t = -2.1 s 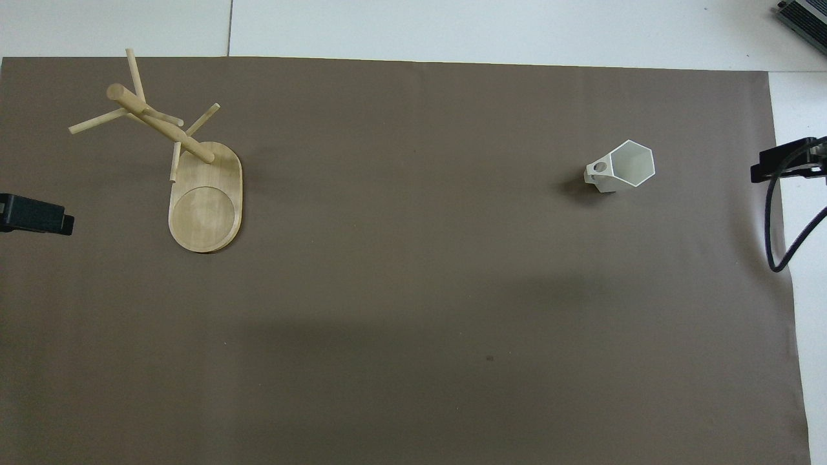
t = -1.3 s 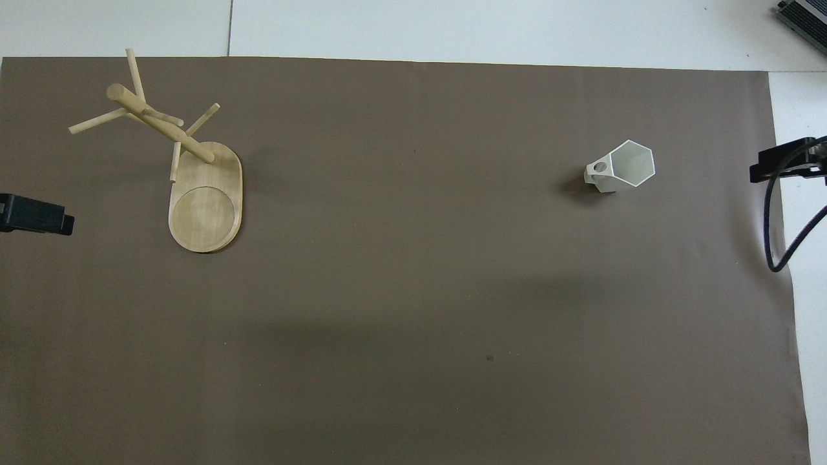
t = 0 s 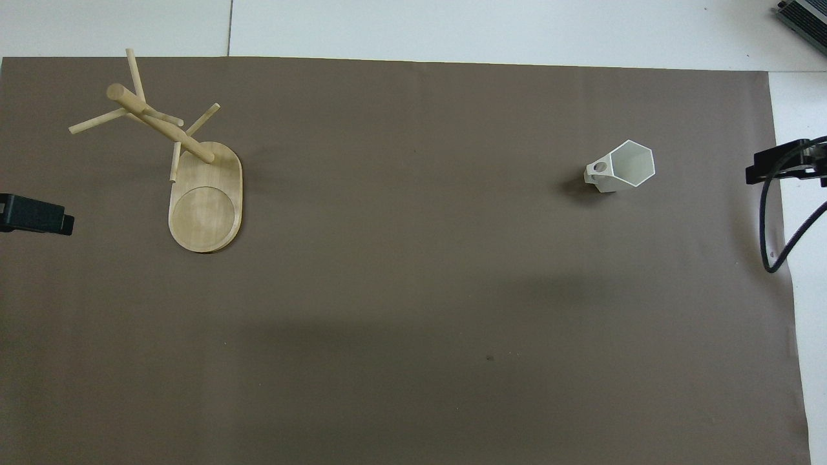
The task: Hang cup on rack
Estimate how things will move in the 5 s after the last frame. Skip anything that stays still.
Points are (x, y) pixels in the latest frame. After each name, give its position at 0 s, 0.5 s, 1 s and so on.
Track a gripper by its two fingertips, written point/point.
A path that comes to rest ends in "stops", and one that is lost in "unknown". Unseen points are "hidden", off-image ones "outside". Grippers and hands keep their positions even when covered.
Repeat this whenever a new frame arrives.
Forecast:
robot's left gripper: (63, 224)/outside (63, 224)/outside (63, 224)/outside (63, 224)/outside (63, 224)/outside (63, 224)/outside (63, 224)/outside (69, 227)/outside (73, 225)/outside (74, 228)/outside (112, 233)/(47, 276)
robot's right gripper: (821, 179)/(752, 176) (821, 179)/(752, 176) (801, 173)/(735, 170) (738, 178)/(683, 177) (712, 164)/(662, 163) (691, 159)/(643, 159) (680, 159)/(633, 158) (662, 161)/(625, 162) (651, 162)/(633, 162) (647, 160)/(640, 160) (644, 159)/(642, 159)

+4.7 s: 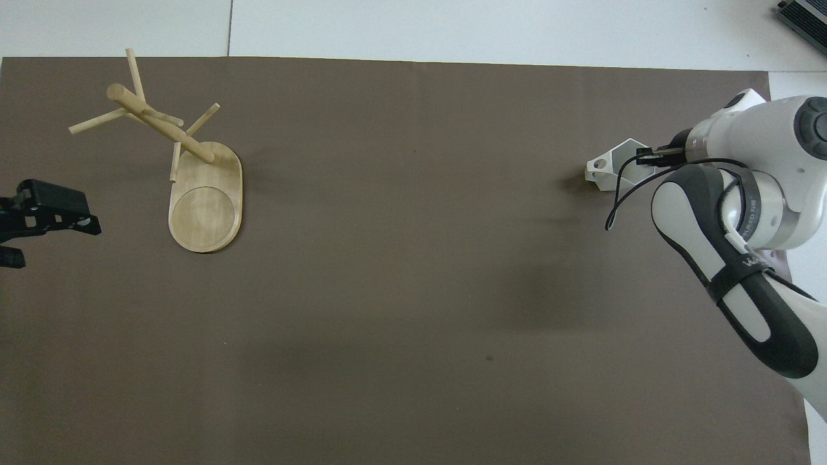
white hexagonal cup: (622, 165) (611, 162) (510, 137) (367, 149) (293, 200) (285, 201) (265, 196) (258, 194) stops
robot's left gripper: (92, 226)/(19, 258) (136, 251)/(74, 298) (164, 241)/(132, 310) (193, 216)/(192, 291) (172, 195)/(182, 266) (182, 184)/(192, 247) (204, 183)/(214, 247) (215, 179)/(225, 244) (233, 176)/(244, 241) (234, 176)/(244, 240) (245, 184)/(252, 233)
robot's right gripper: (645, 160)/(642, 160) (636, 156)/(634, 156) (538, 136)/(536, 136) (399, 152)/(397, 152) (328, 199)/(326, 198) (322, 199)/(320, 199) (305, 195)/(302, 194) stops

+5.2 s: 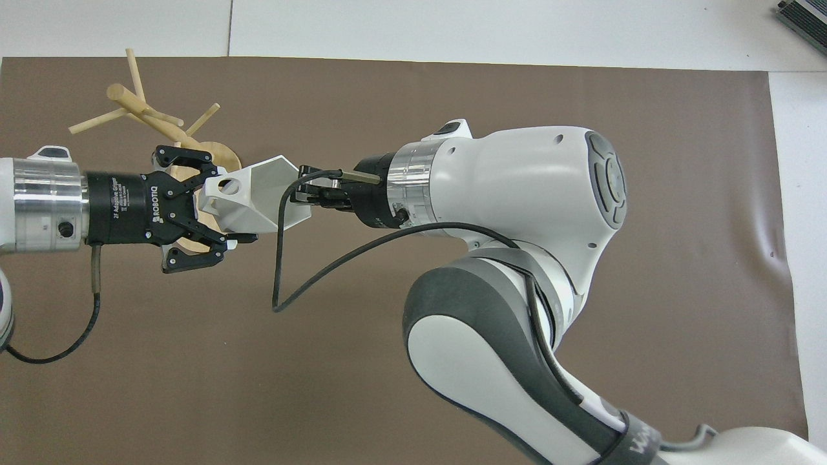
white hexagonal cup: (257, 195) (258, 196) (253, 191) (254, 172) (240, 152) (228, 139) (219, 134) (212, 130) (207, 129) (202, 127) (191, 125)
robot's left gripper: (246, 185)/(252, 233) (248, 186)/(255, 235) (239, 188)/(250, 232) (236, 183)/(259, 215) (222, 167)/(250, 192) (212, 157)/(243, 177) (206, 153)/(237, 169) (199, 151)/(231, 164) (194, 149)/(227, 161) (191, 149)/(224, 159) (180, 145)/(214, 154)
robot's right gripper: (299, 194)/(294, 193) (327, 194)/(285, 182) (362, 180)/(309, 159) (562, 139)/(508, 123) (720, 148)/(658, 147) (780, 180)/(715, 176) (812, 195)/(746, 189) (806, 193)/(739, 189) (796, 209)/(729, 206) (789, 217)/(722, 214) (790, 212)/(722, 210)

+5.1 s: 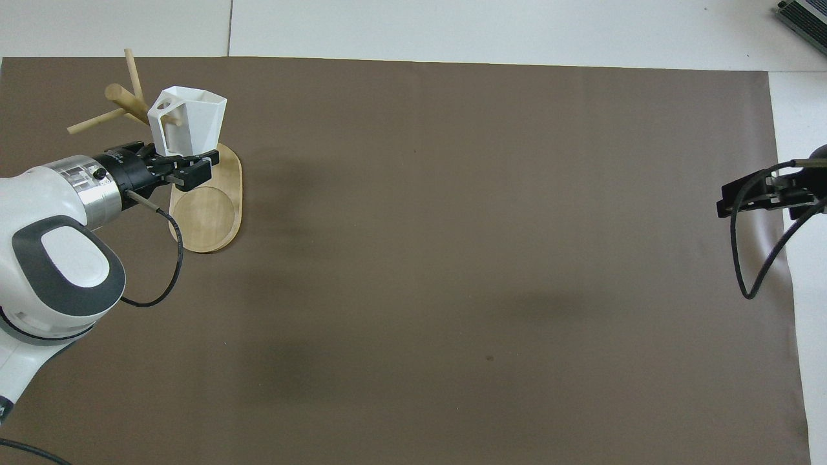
robot's left gripper: (179, 145)/(212, 154) (176, 145)/(209, 154) (159, 144)/(205, 154) (158, 144)/(204, 154) (135, 144)/(181, 167) (117, 145)/(158, 189) (77, 150)/(93, 213) (49, 144)/(30, 211) (26, 155)/outside (58, 201)/outside (78, 208)/(1, 219)
robot's right gripper: (790, 212)/(722, 210) (791, 209)/(723, 206) (791, 205)/(724, 202) (794, 206)/(726, 202) (794, 206)/(726, 202) (794, 206)/(727, 202) (795, 206)/(727, 202) (798, 207)/(731, 202) (804, 208)/(736, 202) (805, 208)/(737, 202) (809, 203)/(740, 197)

